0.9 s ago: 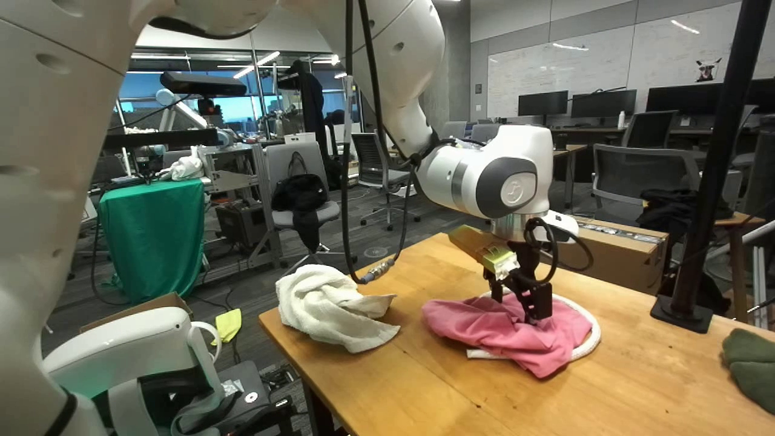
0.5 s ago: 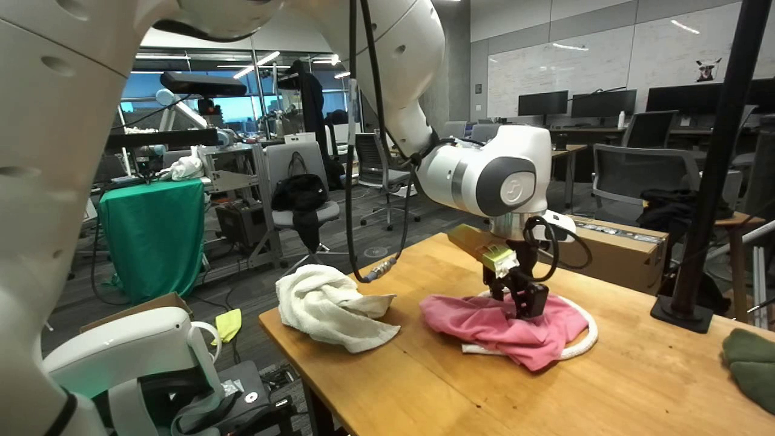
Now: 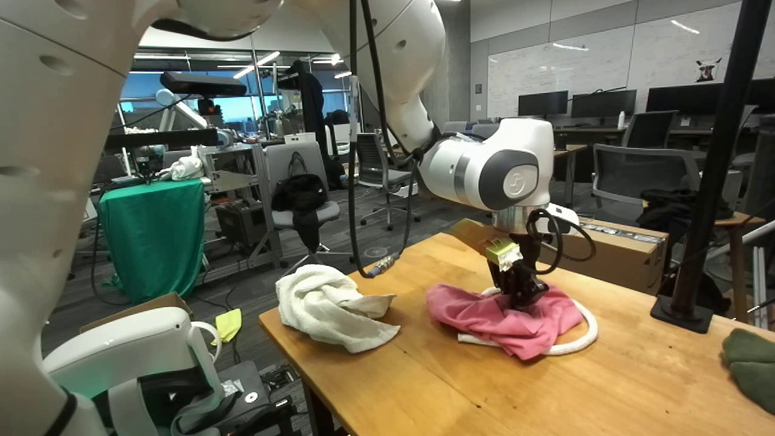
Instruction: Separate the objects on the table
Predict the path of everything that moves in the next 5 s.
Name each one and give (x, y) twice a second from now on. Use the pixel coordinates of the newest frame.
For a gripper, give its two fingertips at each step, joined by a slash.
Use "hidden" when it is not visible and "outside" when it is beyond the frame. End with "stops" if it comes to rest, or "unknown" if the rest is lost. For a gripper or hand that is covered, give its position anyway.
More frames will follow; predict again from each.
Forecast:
pink cloth: (506, 319) (511, 312) (503, 305) (498, 293) (494, 280) (507, 258) (522, 221) (510, 216) (496, 247) (496, 287) (503, 323)
white rope: (532, 321) (534, 319) (532, 313) (530, 304) (528, 294) (531, 289) stops
gripper: (516, 318)/(509, 313) (522, 303)/(517, 300) (514, 296)/(510, 293) (509, 281)/(504, 278) (501, 270)/(497, 268) (513, 248)/(509, 246) (530, 206)/(525, 205) (515, 194)/(510, 194) (495, 225)/(490, 223) (502, 263)/(492, 259) (505, 274)/(471, 258)

